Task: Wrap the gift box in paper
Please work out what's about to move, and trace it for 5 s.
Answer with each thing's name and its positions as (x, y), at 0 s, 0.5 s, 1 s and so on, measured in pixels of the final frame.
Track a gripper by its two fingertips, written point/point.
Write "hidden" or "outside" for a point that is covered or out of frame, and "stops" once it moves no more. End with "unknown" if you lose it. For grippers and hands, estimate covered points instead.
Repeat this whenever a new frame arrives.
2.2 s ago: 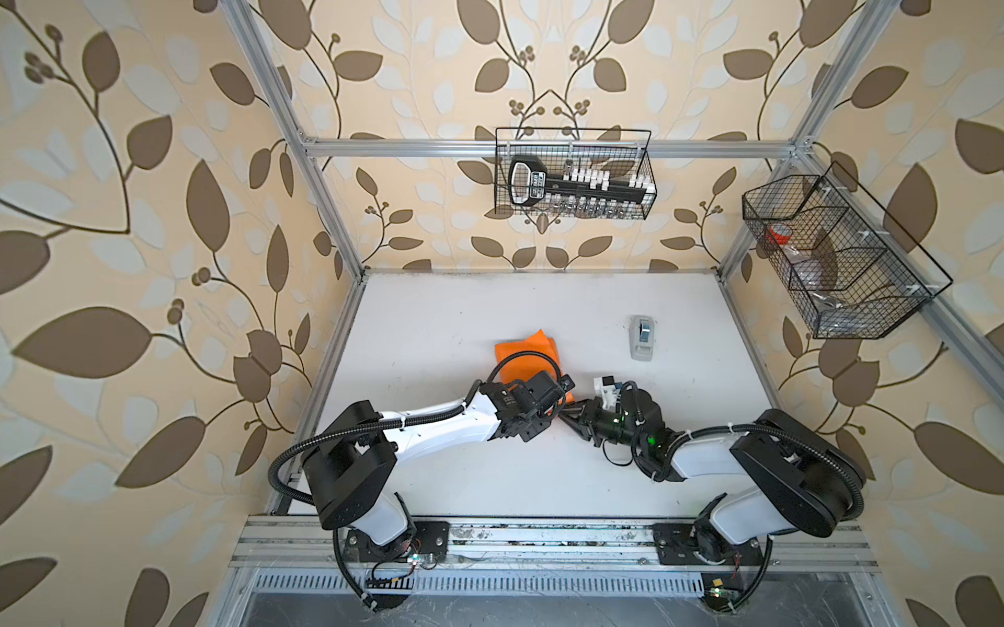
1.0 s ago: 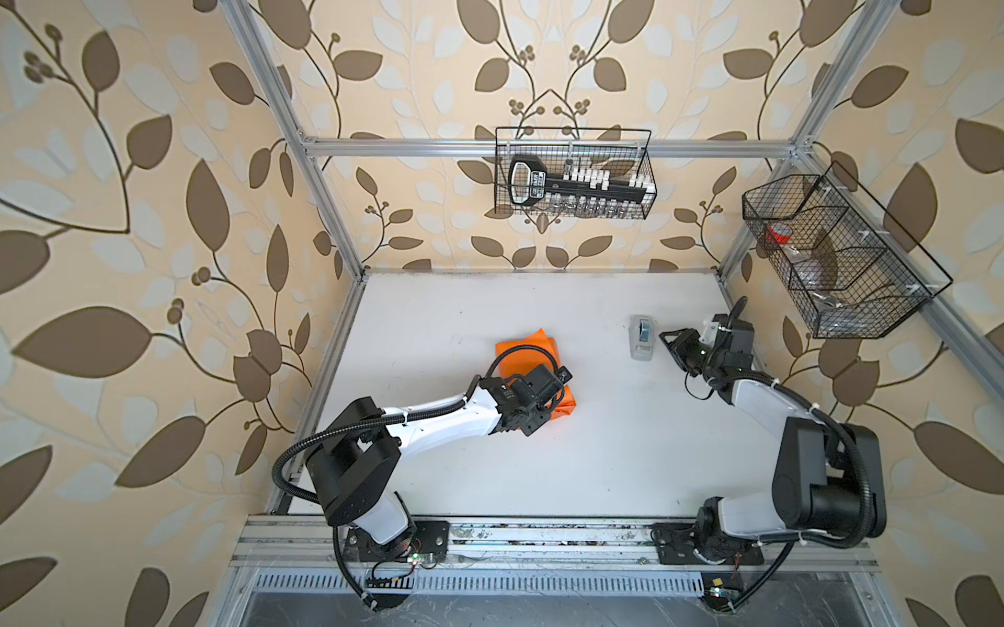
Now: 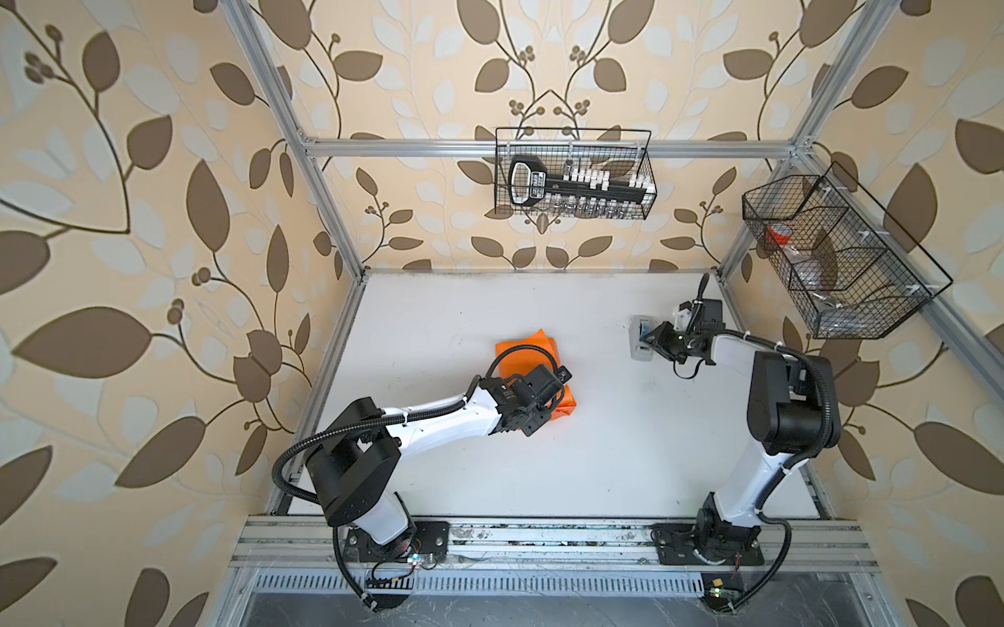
robot's right gripper: (643, 338)/(650, 344) (641, 335)/(645, 339) (643, 337)/(644, 338) (645, 331)/(645, 331) (647, 341)/(647, 342) (641, 358)/(641, 359) (650, 370)/(651, 371) (604, 385)/(604, 385) (572, 414)/(573, 414) (558, 417)/(558, 417) (552, 410)/(552, 410)

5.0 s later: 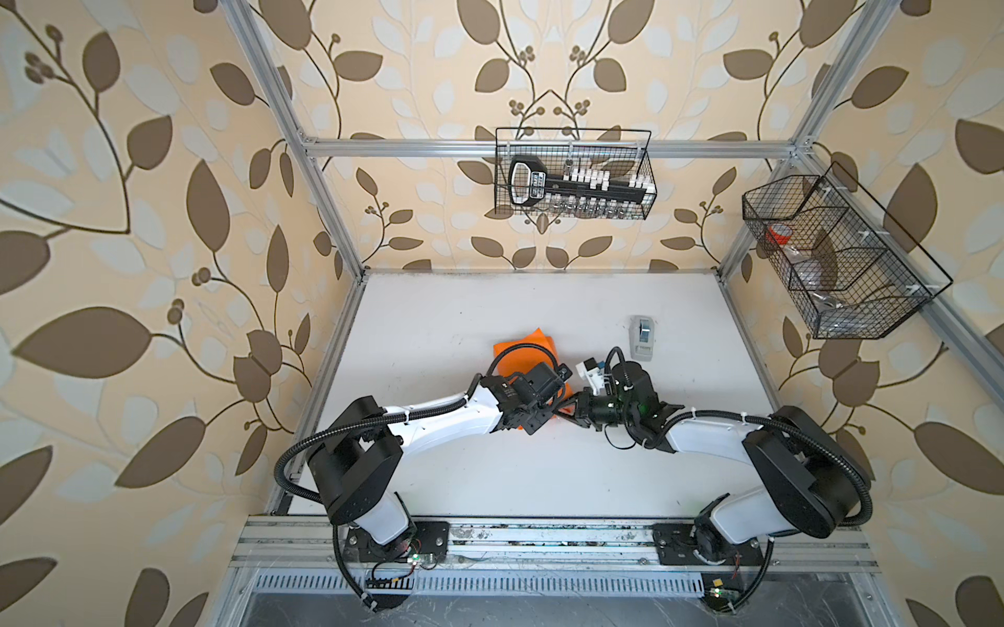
robot's right gripper: (552, 410)/(552, 410) (549, 404)/(549, 405) (547, 402)/(549, 404) (547, 400)/(554, 406) (560, 396)/(567, 401) (565, 424)/(566, 424) (558, 411)/(558, 411) (557, 398)/(560, 401) (561, 398)/(563, 402) (569, 395)/(569, 396) (555, 406)/(555, 406)

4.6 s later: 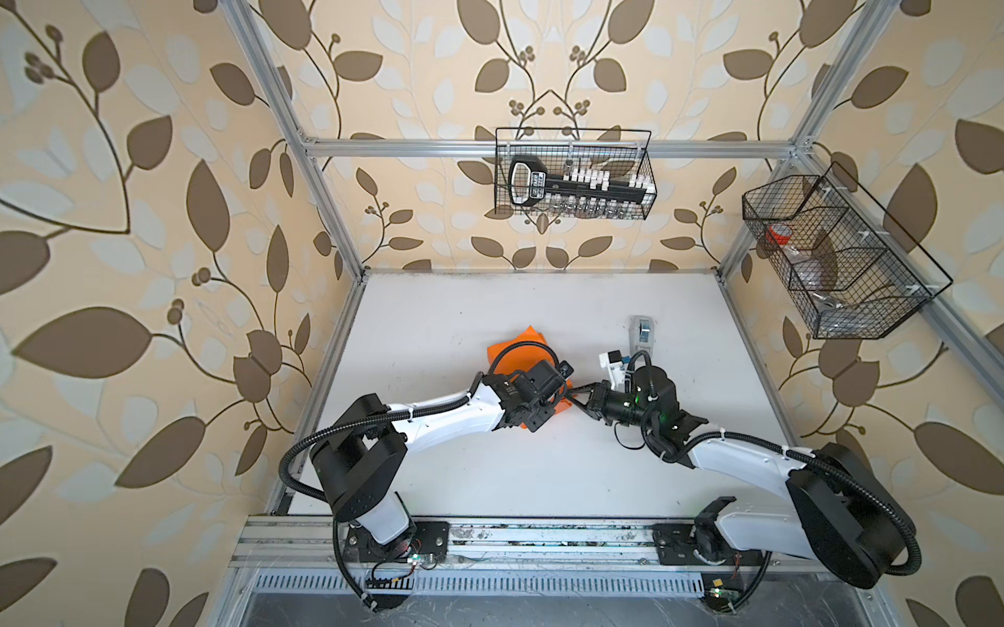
robot's right gripper: (566, 394)/(566, 394) (553, 404)/(554, 404) (553, 407)/(554, 408) (557, 406)/(557, 406) (556, 407)/(556, 407) (573, 421)/(573, 421) (564, 401)/(564, 401) (556, 408)/(556, 408) (568, 417)/(568, 418) (560, 403)/(561, 403) (559, 401)/(559, 401)

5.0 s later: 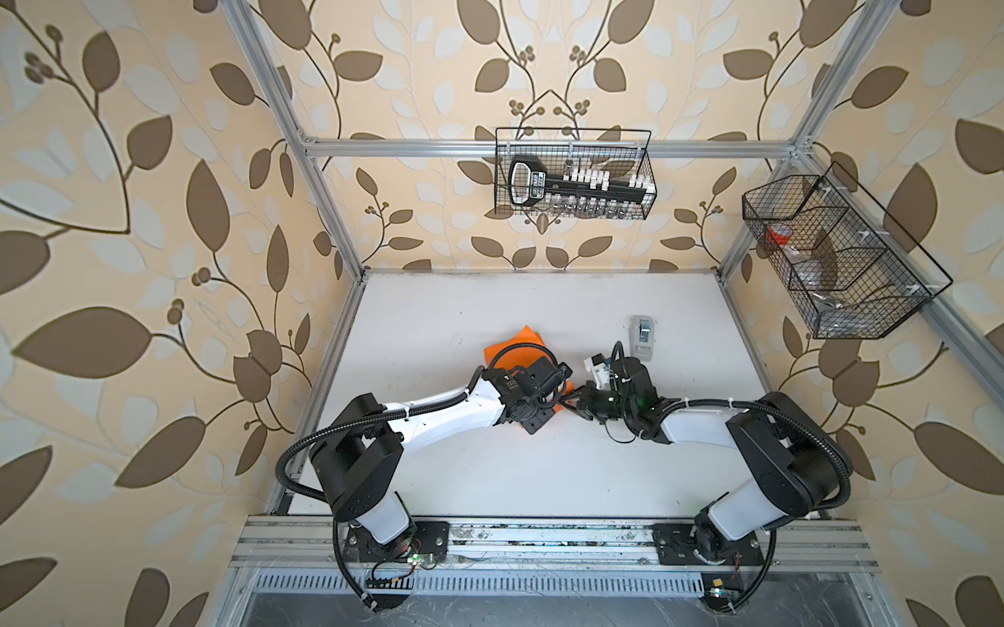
robot's left gripper: (527, 399)/(542, 416) (530, 391)/(546, 410) (545, 384)/(559, 400) (545, 376)/(559, 387) (546, 376)/(560, 387) (540, 371)/(561, 382) (536, 371)/(561, 382) stops
robot's right gripper: (559, 401)/(559, 401) (560, 396)/(560, 396) (561, 389)/(561, 389) (561, 387)/(561, 387) (557, 381)/(558, 382) (558, 384)/(558, 384) (550, 391)/(551, 391) (550, 390)/(550, 391) (550, 389)/(550, 390) (553, 384)/(553, 385) (551, 380)/(551, 380)

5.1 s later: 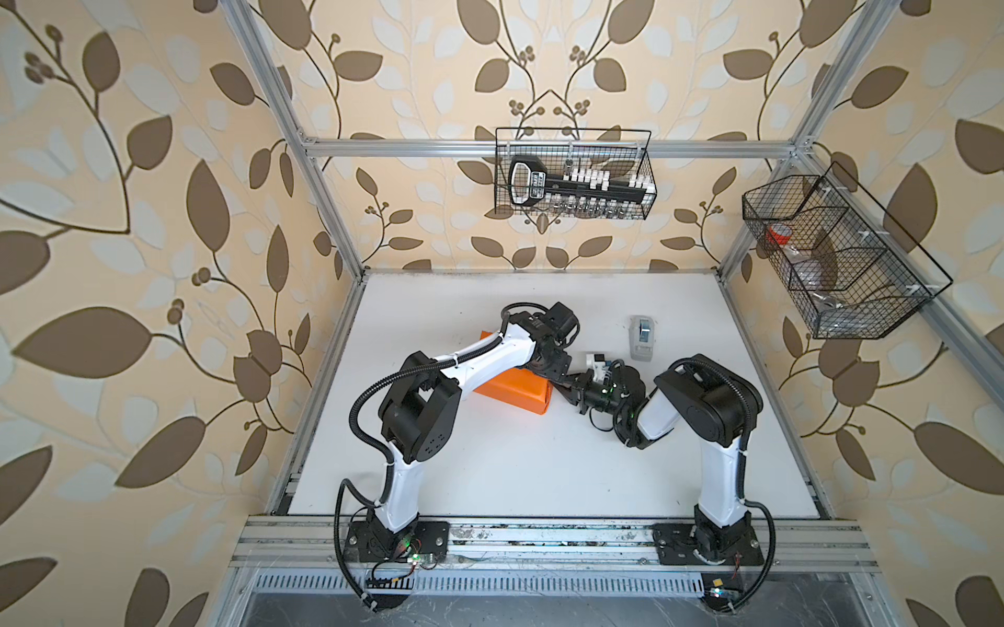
robot's left gripper: (532, 364)/(559, 375) (529, 359)/(556, 370) (530, 357)/(548, 367) (529, 357)/(554, 370) (515, 340)/(544, 350) (496, 364)/(517, 369) (500, 361)/(521, 366) (503, 363)/(523, 368) (500, 356)/(521, 361) (485, 346)/(507, 349) (510, 347)/(528, 350)
robot's right gripper: (551, 379)/(551, 380) (549, 379)/(549, 379) (547, 379)/(547, 379) (559, 381)/(559, 381) (564, 382)/(564, 382) (558, 362)/(558, 363) (559, 365)/(559, 366) (545, 358)/(545, 359) (573, 340)/(573, 341) (576, 398)/(577, 398) (566, 399)/(566, 399)

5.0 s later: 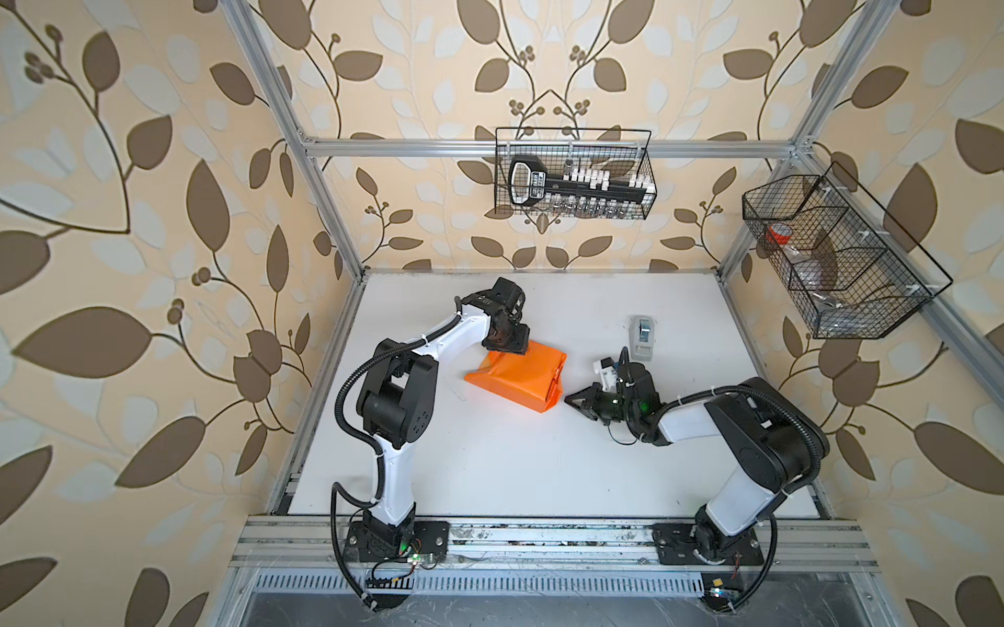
gift box in orange wrapping paper: (519, 373) (526, 376) (542, 385) (550, 396) (555, 400) stops
robot's left gripper: (509, 347)/(528, 350) (516, 349)/(537, 352) (538, 359)/(558, 364) (546, 369)/(566, 375) (553, 375)/(573, 382) stops
robot's right gripper: (567, 400)/(567, 400) (562, 391)/(563, 391) (569, 407)/(569, 408) (594, 414)/(595, 415) (612, 422)/(612, 422) (600, 420)/(600, 420) (591, 417)/(592, 417) (587, 419)/(587, 419) (583, 420)/(584, 420) (579, 417)/(580, 417) (600, 380)/(600, 381)

